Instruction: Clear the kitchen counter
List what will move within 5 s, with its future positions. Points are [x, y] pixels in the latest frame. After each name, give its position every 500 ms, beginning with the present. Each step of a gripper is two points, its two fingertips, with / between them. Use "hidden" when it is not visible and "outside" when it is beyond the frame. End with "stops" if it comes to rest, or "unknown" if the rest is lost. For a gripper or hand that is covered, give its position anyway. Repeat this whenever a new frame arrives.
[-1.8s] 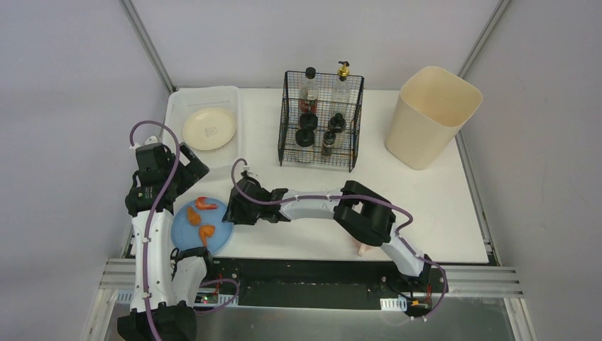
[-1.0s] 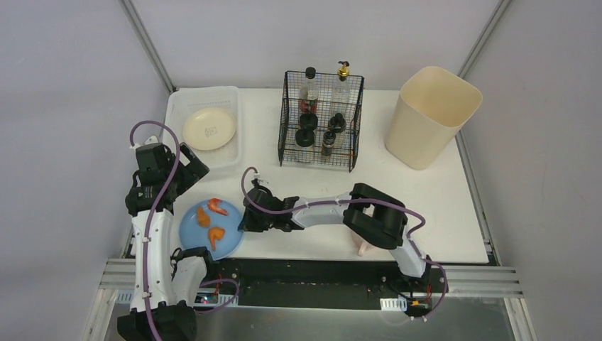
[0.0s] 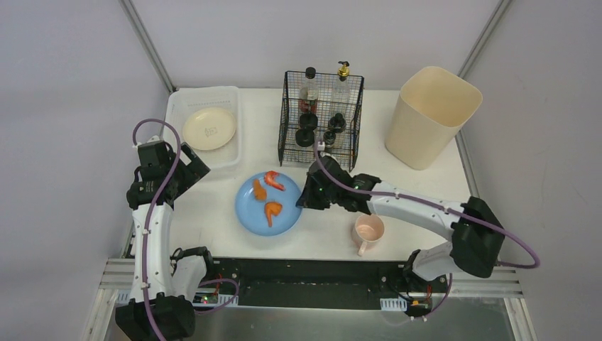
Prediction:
blue plate: [268, 203] [303, 148] [364, 114] [426, 79] [466, 82] [472, 89] [460, 94] [443, 70] [449, 71] [449, 56] [422, 25]
red shrimp: [273, 180] [309, 127] [372, 102] [436, 77] [476, 82] [475, 90] [451, 96] [432, 78] hidden hidden hidden
orange chicken wing: [272, 212] [304, 158] [361, 124] [418, 89] [453, 92] [457, 100] [445, 107] [425, 91] hidden hidden hidden
fried chicken drumstick: [259, 190] [292, 133] [357, 100] [421, 67] [458, 73] [457, 85] [435, 98] [423, 84] hidden hidden hidden
robot's left gripper: [184, 186]/[207, 168] [189, 186]/[211, 168] [208, 186]/[231, 171] [221, 188]/[244, 177] [228, 190]/[251, 181] [229, 190]/[252, 181] stops
robot's right gripper: [298, 204]/[298, 204] [333, 155]/[334, 155] [389, 123]/[390, 124] [447, 99]/[447, 100] [498, 105]/[499, 106] [493, 107]/[494, 108] [480, 106]/[481, 107] [470, 80]/[471, 80] [467, 66]/[468, 66] [467, 57]/[468, 57] [453, 38]/[454, 38]

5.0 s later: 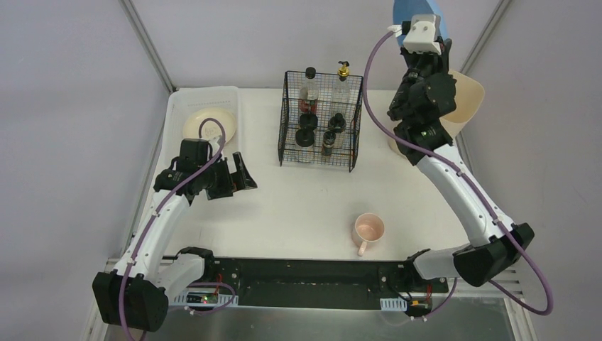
blue plate: [420, 23] [375, 70] [331, 120] [293, 156] [280, 161] [277, 161] [273, 152] [250, 132] [219, 116] [207, 123] [202, 123]
robot's left gripper: [233, 192]/[256, 184] [234, 189]/[257, 182] [242, 172]/[261, 164] [245, 170]/[261, 160] [247, 168]/[258, 162] [250, 166]/[252, 165] [249, 164]/[249, 164] [230, 146]/[231, 145] [201, 134]/[201, 133] [194, 140]/[194, 139] [193, 141]/[193, 140]
robot's right gripper: [447, 39]/[448, 39] [412, 79]/[412, 79] [358, 134]/[359, 134] [325, 158]/[325, 158] [311, 162]/[311, 162] [310, 160]/[310, 160] [302, 156]/[319, 158] [325, 162]/[345, 163] [337, 176]/[357, 177] [345, 188]/[365, 188] [345, 191]/[366, 192]

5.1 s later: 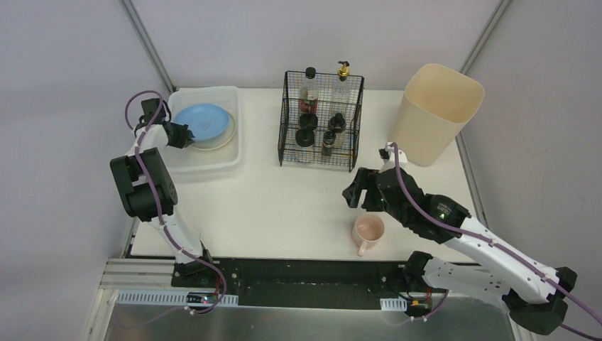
pink mug: [368, 232] [368, 232] [368, 232] [368, 232] [368, 232] [368, 232] [368, 232] [366, 232] [352, 230] [318, 219] [288, 214]
robot's left gripper: [192, 138]/[192, 137] [193, 141]/[196, 127] [196, 141]/[201, 122] [197, 142]/[203, 122] [200, 143]/[208, 121] [219, 171]/[233, 154] [224, 182]/[239, 166] [231, 184]/[247, 171] [232, 186]/[248, 173] [230, 186]/[247, 174] [224, 190]/[243, 176]
robot's right gripper: [344, 192]/[365, 193] [341, 194]/[362, 195] [340, 196]/[361, 197] [346, 201]/[368, 203] [351, 213]/[373, 214] [352, 221]/[370, 222] [366, 226]/[366, 226] [360, 228]/[361, 228] [345, 228]/[346, 228] [307, 217]/[309, 217] [276, 215]/[277, 215]

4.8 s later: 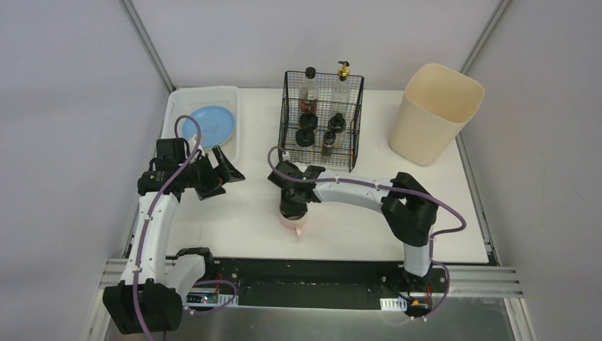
pink mug: [293, 215] [278, 213] [277, 213] [277, 213] [277, 213] [277, 213] [280, 208] [274, 201] [254, 168] [230, 135] [216, 142]
robot's left gripper: [226, 188]/[244, 176] [223, 192]/[243, 178] [230, 199]/[250, 188] [239, 208]/[263, 202] [249, 209]/[271, 206] [261, 207]/[271, 206] [266, 207]/[269, 207] [261, 204]/[262, 204] [237, 167]/[238, 167] [215, 136]/[216, 136] [198, 139]/[199, 139]
robot's right gripper: [285, 215]/[286, 215] [269, 213]/[270, 212] [284, 197]/[287, 197] [315, 205]/[318, 205] [326, 210]/[329, 210] [330, 213]/[333, 214] [331, 214]/[334, 215] [332, 215]/[335, 215] [333, 216]/[336, 216] [329, 218]/[333, 218] [329, 222]/[332, 222]

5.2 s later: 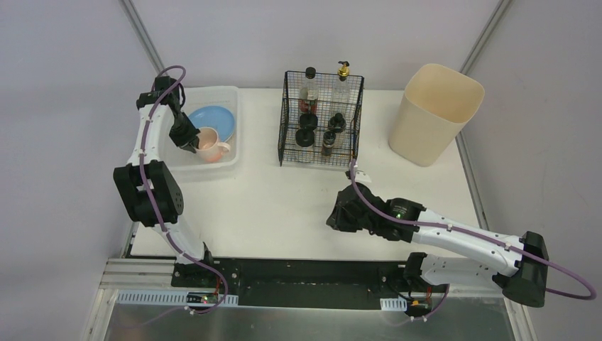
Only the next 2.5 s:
robot's left gripper: [196, 149]/[197, 148] [192, 156]/[193, 156] [192, 161]/[193, 161] [187, 165]/[198, 157] [180, 161]/[197, 150] [180, 155]/[205, 139]
robot's right gripper: [328, 222]/[331, 222] [330, 224]/[333, 225] [331, 226]/[334, 226] [327, 226]/[337, 227] [326, 222]/[345, 223] [327, 214]/[355, 216]

